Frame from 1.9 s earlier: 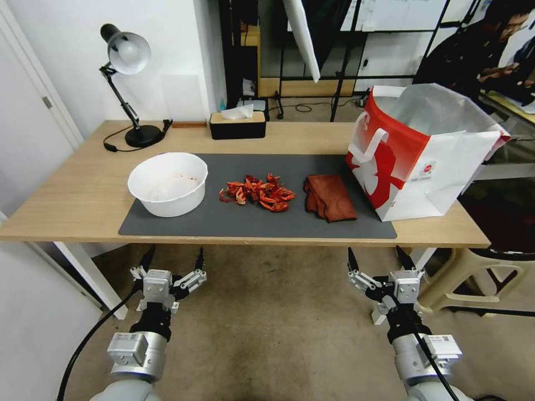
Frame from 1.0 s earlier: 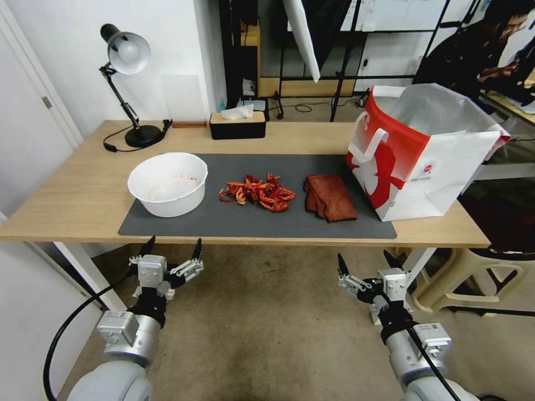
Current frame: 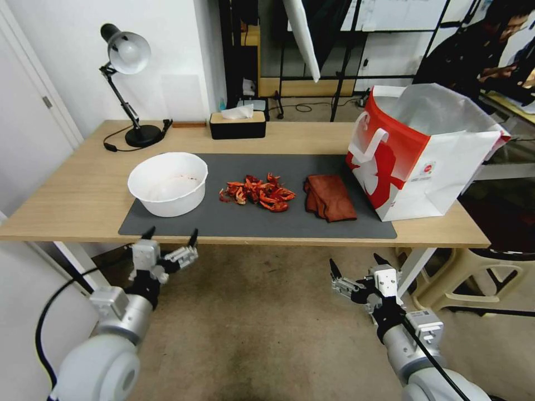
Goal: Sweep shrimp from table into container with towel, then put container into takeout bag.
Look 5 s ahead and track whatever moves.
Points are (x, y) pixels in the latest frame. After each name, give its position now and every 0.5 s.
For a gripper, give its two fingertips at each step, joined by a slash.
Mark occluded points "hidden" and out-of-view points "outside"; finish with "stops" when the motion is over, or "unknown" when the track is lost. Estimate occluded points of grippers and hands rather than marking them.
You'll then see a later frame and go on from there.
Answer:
white plastic bowl: (168, 185) (168, 185) (168, 185) (168, 185) (168, 185) (168, 185) (167, 182) (165, 185) (180, 209) (197, 235) (207, 254)
robot's left gripper: (154, 229)/(195, 231) (142, 184)/(181, 191) (147, 163)/(175, 187) (160, 181)/(168, 216) (166, 184)/(161, 219) (170, 188)/(160, 213) (166, 204)/(162, 212) (158, 213)/(158, 213) (158, 235)/(158, 235) (173, 310)/(173, 310) (172, 338)/(172, 338)

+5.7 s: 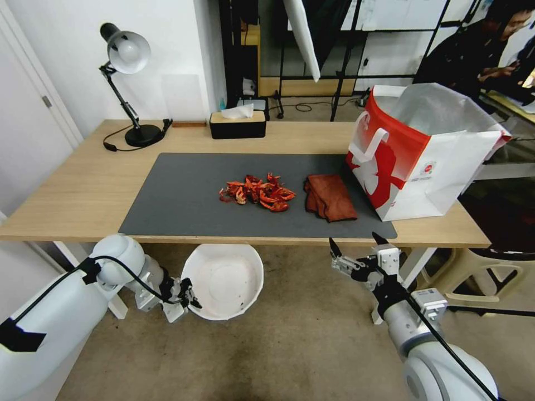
white plastic bowl: (222, 280) (222, 278) (222, 277) (222, 276) (223, 276) (224, 274) (226, 272) (233, 271) (240, 266) (241, 264) (241, 262)
rust-red towel: (329, 198) (329, 198) (329, 198) (329, 198) (329, 198) (328, 196) (325, 192) (322, 184) (319, 174) (304, 185) (289, 196)
robot's left gripper: (199, 308)/(199, 308) (201, 299)/(201, 299) (200, 299)/(200, 299) (198, 300)/(198, 300) (199, 299)/(199, 299) (203, 295)/(203, 295) (203, 296)/(203, 296) (212, 294)/(212, 294) (218, 288)/(218, 288) (220, 285)/(219, 285) (219, 284)/(219, 284)
robot's right gripper: (373, 235)/(332, 240) (359, 217)/(321, 222) (348, 197)/(314, 202) (346, 194)/(314, 195) (345, 195)/(313, 194) (339, 198)/(320, 198) (332, 201)/(329, 201) (330, 180)/(328, 180) (326, 176)/(323, 176) (309, 188)/(306, 189) (295, 200)/(292, 201)

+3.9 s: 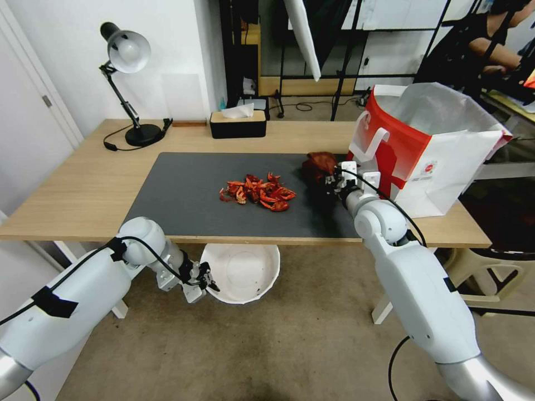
white plastic bowl: (240, 267) (241, 264) (241, 262) (241, 262) (240, 262) (239, 261) (237, 261) (234, 261) stops
pile of red shrimp: (257, 193) (255, 195) (253, 197) (248, 201) (245, 206) (242, 210) (238, 213) (236, 215) (234, 219) stops
rust-red towel: (322, 172) (307, 183) (292, 194) (281, 204) (275, 213) (270, 220) (266, 226) (262, 231) (261, 237) (260, 242) (257, 229)
robot's left gripper: (217, 289)/(217, 289) (220, 285)/(220, 285) (219, 284)/(219, 284) (217, 285)/(217, 285) (217, 286)/(217, 286) (215, 284)/(215, 284) (215, 284)/(215, 284) (212, 285)/(212, 285) (208, 284)/(208, 284) stops
robot's right gripper: (328, 174)/(326, 174) (311, 186)/(309, 186) (297, 198)/(294, 199) (287, 211)/(284, 212) (282, 222)/(279, 223) (279, 229)/(277, 231) (277, 233)/(274, 235) (271, 240)/(269, 242) (275, 246)/(273, 247) (272, 253)/(269, 255) (267, 259)/(265, 261)

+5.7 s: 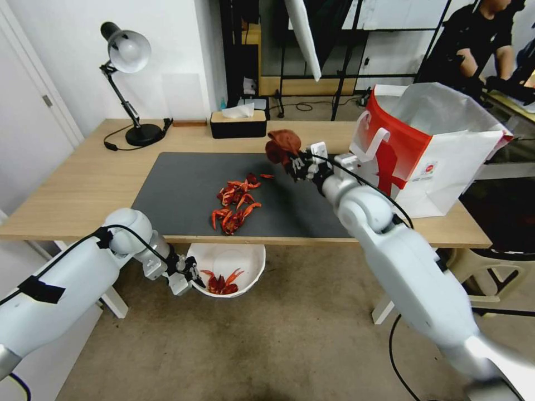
white plastic bowl: (226, 261) (224, 262) (223, 262) (223, 261) (224, 259) (223, 259) (218, 257) (216, 257) (213, 256) stops
pile of red shrimp: (232, 223) (232, 224) (231, 224) (230, 226) (227, 228) (223, 231) (222, 231) (216, 236) (214, 246) (214, 252) (213, 257)
rust-red towel: (284, 150) (276, 158) (267, 166) (259, 175) (250, 186) (246, 193) (247, 195) (238, 202) (234, 208) (230, 214) (224, 223)
robot's left gripper: (203, 286)/(202, 286) (201, 289)/(201, 289) (200, 287)/(200, 287) (199, 285)/(199, 285) (199, 280)/(199, 280) (197, 279)/(197, 279) (192, 277)/(192, 278) (189, 278)/(189, 279) (187, 277)/(187, 277) stops
robot's right gripper: (294, 152)/(291, 153) (287, 158)/(285, 159) (277, 168)/(274, 169) (267, 182)/(265, 184) (260, 197)/(258, 199) (258, 206)/(256, 208) (259, 208)/(257, 210) (251, 213)/(249, 215) (248, 216)/(246, 219) (245, 220)/(243, 222) (239, 228)/(237, 231)

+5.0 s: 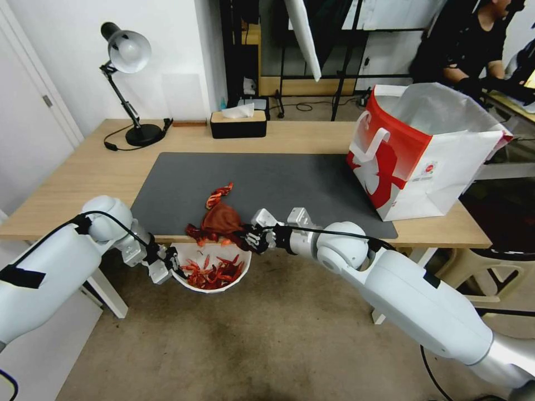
pile of red shrimp: (213, 257) (212, 262) (212, 264) (211, 264) (210, 265) (208, 264) (207, 264) (207, 268) (207, 270) stops
rust-red towel: (224, 223) (221, 231) (226, 190) (227, 181) (229, 172) (216, 184) (204, 203) (197, 219) (194, 230) (194, 235) (243, 212)
robot's right gripper: (239, 228)/(237, 231) (235, 237)/(233, 240) (238, 192)/(236, 193) (251, 157)/(249, 158) (239, 176)/(237, 177) (228, 188)/(226, 190) (216, 207)/(215, 209) (210, 225)/(209, 227) (209, 235)/(208, 237) (208, 242)/(207, 244) (234, 182)/(232, 183)

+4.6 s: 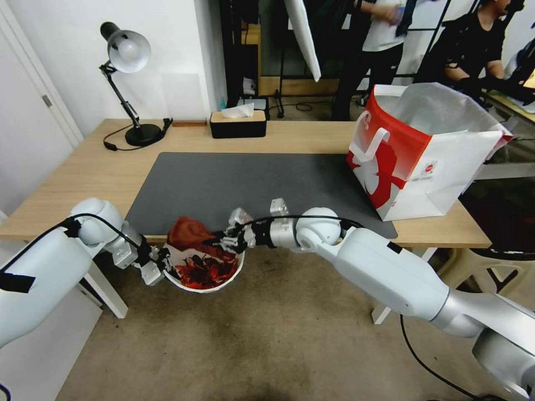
white plastic bowl: (203, 256) (204, 259) (204, 262) (206, 265) (208, 267) (211, 270) (215, 273) (220, 276) (229, 249) (244, 179) (274, 132)
pile of red shrimp: (205, 270) (205, 273) (206, 276) (208, 278) (210, 281) (212, 284) (220, 289) (227, 294) (237, 269) (249, 199) (278, 150)
rust-red towel: (194, 236) (255, 206) (316, 175) (317, 182) (318, 190) (318, 198) stops
robot's left gripper: (178, 278)/(178, 278) (178, 283)/(177, 283) (179, 285)/(179, 286) (182, 284)/(181, 284) (185, 288)/(185, 288) (186, 294)/(186, 294) (185, 312)/(184, 312) (180, 338)/(180, 338) (203, 294)/(203, 294) (224, 219)/(224, 220) (267, 176)/(266, 176)
robot's right gripper: (208, 236)/(206, 238) (255, 174)/(252, 175) (323, 177)/(316, 178) (334, 180)/(309, 182) (349, 187)/(313, 188) (364, 227)/(324, 227) (363, 244)/(325, 244) (364, 248)/(326, 248) (361, 252)/(323, 253) (357, 259)/(319, 261) (358, 264)/(319, 266)

